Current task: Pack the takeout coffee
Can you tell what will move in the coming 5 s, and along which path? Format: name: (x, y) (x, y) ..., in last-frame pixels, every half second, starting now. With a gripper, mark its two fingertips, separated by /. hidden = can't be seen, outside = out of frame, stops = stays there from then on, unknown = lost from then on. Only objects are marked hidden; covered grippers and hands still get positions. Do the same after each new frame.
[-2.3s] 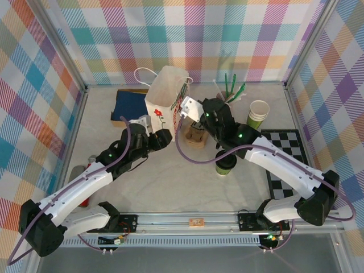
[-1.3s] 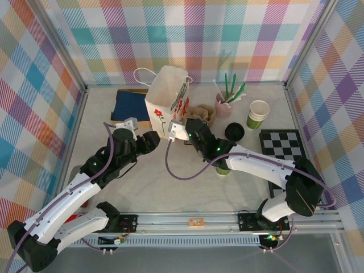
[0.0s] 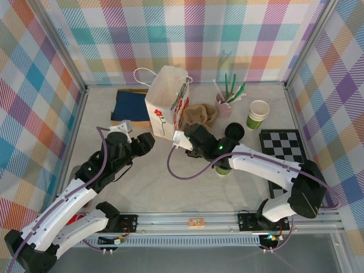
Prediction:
brown pulp cup carrier: (196, 124) (198, 123) (198, 123) (198, 123) (198, 123) (198, 123) (198, 123) (198, 123) (197, 125) (200, 127) (203, 128)
robot's left gripper: (141, 139)/(151, 135) (135, 139)/(145, 135) (132, 138)/(141, 133) (130, 138)/(139, 132) (130, 138)/(139, 132) (130, 138)/(139, 133) (130, 139)/(139, 133) (130, 138)/(139, 133) (128, 137)/(137, 132) (128, 108)/(140, 104) (140, 92)/(152, 90)
robot's right gripper: (190, 144)/(193, 133) (198, 124)/(204, 106) (193, 131)/(194, 113) (193, 132)/(194, 116) (194, 134)/(195, 118) (196, 134)/(196, 121) (195, 130)/(196, 122) (194, 130)/(194, 124) (193, 126)/(193, 121) (200, 129)/(202, 123) (202, 130)/(205, 124)

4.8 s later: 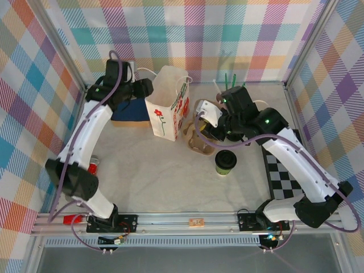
white paper bag with red flower: (168, 104) (168, 104) (169, 105) (163, 122) (158, 139) (147, 142) (147, 142) (147, 142) (149, 142) (156, 143) (157, 145)
brown pulp cup carrier: (203, 127) (202, 129) (201, 129) (193, 121) (184, 114) (160, 109) (158, 111) (158, 112) stops
robot's left gripper: (136, 89)/(149, 87) (142, 93)/(150, 92) (149, 98)/(149, 98) (145, 123)/(148, 123) (135, 141)/(145, 141) (115, 133)/(131, 131) (107, 128)/(125, 125) (120, 126)/(128, 125) (131, 126)/(132, 126) (141, 127)/(141, 127) (138, 130)/(146, 127)
robot's right gripper: (202, 129)/(204, 124) (202, 130)/(204, 125) (201, 130)/(203, 125) (201, 124)/(204, 119) (181, 115)/(184, 109) (160, 111)/(162, 106) (158, 113)/(160, 108) stops

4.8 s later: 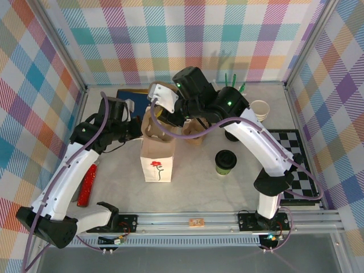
brown pulp cup carrier: (159, 113) (157, 116) (153, 118) (150, 123) (152, 128) (153, 133) (154, 136) (154, 139) (155, 141) (156, 143) (157, 146)
robot's left gripper: (144, 128)/(144, 128) (133, 122)/(145, 119) (110, 110)/(123, 106) (106, 129)/(120, 122) (117, 133)/(122, 131) stops
robot's right gripper: (159, 115)/(161, 109) (156, 119)/(158, 113) (151, 120)/(152, 114) (147, 125)/(148, 120) (151, 131)/(152, 126) (152, 135)/(153, 130) (153, 137)/(153, 133) (152, 142)/(152, 137) (152, 143)/(152, 138) (154, 146)/(154, 141) (156, 147)/(156, 143)

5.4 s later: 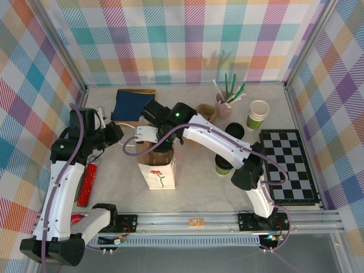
white paper bag with red flower: (157, 151) (157, 150) (158, 149) (158, 149) (157, 149) (157, 149) (157, 149) (157, 149) (156, 148) (155, 146) (153, 144)
brown pulp cup carrier: (159, 149) (160, 154) (161, 158) (162, 159) (162, 160) (162, 160) (162, 160) (162, 160) (161, 158) (159, 154) (157, 150)
robot's left gripper: (120, 132)/(121, 131) (120, 132)/(120, 131) (120, 132)/(120, 131) (120, 132)/(120, 132) (120, 132)/(121, 132) (120, 133)/(123, 131) (117, 134)/(129, 129) (118, 111)/(132, 107) (135, 116)/(145, 116) (143, 120)/(143, 120) (132, 120)/(132, 120)
robot's right gripper: (158, 148)/(158, 144) (160, 151)/(160, 146) (160, 152)/(161, 148) (160, 154)/(160, 147) (159, 157)/(160, 143) (159, 154)/(159, 136) (155, 147)/(157, 126) (161, 110)/(173, 93) (167, 118)/(176, 108) (172, 118)/(172, 117) (161, 119)/(161, 119)

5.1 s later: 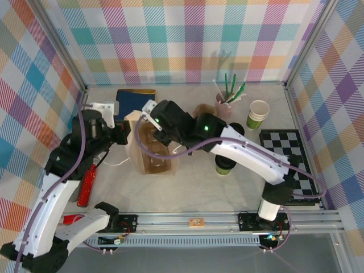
white paper bag with red flower: (152, 144) (152, 146) (155, 148) (166, 151) (167, 156) (168, 159) (166, 160) (166, 160) (164, 161) stops
brown pulp cup carrier: (156, 149) (156, 146) (160, 146) (175, 159) (168, 162) (169, 166) (170, 170) (170, 170) (169, 170) stops
robot's left gripper: (128, 122)/(129, 122) (128, 126)/(128, 126) (134, 123)/(134, 123) (144, 124)/(144, 124) (147, 127)/(147, 127) (150, 131)/(152, 131) (147, 127)/(159, 124) (119, 115)/(134, 109) (114, 148)/(129, 139) (113, 159)/(122, 148) (108, 142)/(121, 130)
robot's right gripper: (160, 122)/(160, 122) (162, 125)/(162, 125) (163, 121)/(164, 121) (174, 124)/(174, 123) (179, 128)/(179, 128) (180, 130)/(184, 128) (175, 128)/(185, 122) (177, 118)/(196, 106) (208, 129)/(231, 119) (220, 134)/(244, 126) (217, 132)/(240, 124)

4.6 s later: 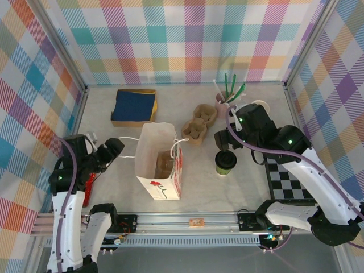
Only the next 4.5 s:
white paper bag with red flower: (159, 161) (163, 161) (163, 161) (163, 161) (166, 161) (173, 160) (176, 159) stops
brown pulp cup carrier: (167, 171) (167, 171) (167, 171) (167, 171) (169, 170) (175, 169) stops
robot's left gripper: (112, 156)/(122, 145) (103, 142)/(117, 130) (103, 156)/(110, 142) (129, 180)/(135, 174) (145, 184)/(151, 179) (152, 182)/(158, 178) (144, 173)/(152, 168) (129, 171)/(138, 165) (116, 156)/(125, 150) (113, 156)/(121, 150)
robot's right gripper: (220, 135)/(244, 127) (217, 132)/(240, 124) (219, 135)/(243, 128) (220, 135)/(243, 129) (220, 134)/(243, 128) (222, 132)/(246, 128) (224, 146)/(246, 143) (228, 147)/(249, 157) (218, 147)/(237, 159) (216, 150)/(235, 161)

